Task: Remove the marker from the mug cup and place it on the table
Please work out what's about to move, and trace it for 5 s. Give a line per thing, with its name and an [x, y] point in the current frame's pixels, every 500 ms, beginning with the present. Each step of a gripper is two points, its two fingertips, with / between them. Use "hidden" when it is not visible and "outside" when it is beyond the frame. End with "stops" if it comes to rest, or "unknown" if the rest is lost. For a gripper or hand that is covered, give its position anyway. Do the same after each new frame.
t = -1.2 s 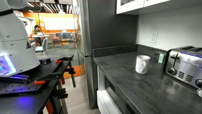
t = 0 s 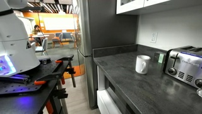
gripper: outside outside [130, 17]/[125, 16] [135, 35]/[130, 33] [138, 46]/[134, 43] [141, 52]/[138, 49] [146, 56]/[143, 52] [145, 57]/[143, 55] [145, 60]/[143, 57] [146, 63]/[144, 60] [147, 62]/[146, 60]

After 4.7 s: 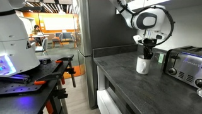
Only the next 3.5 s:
marker with orange-red cap: hidden hidden [148, 56] [145, 50] [138, 56] [137, 67] [141, 76] [144, 85]
gripper: [146, 63]/[145, 61] [147, 60]/[146, 59] [152, 56]/[151, 55] [152, 44]/[152, 43] [144, 49]/[144, 48] [141, 69]/[141, 68] [148, 80]/[146, 79] [153, 75]/[150, 71]

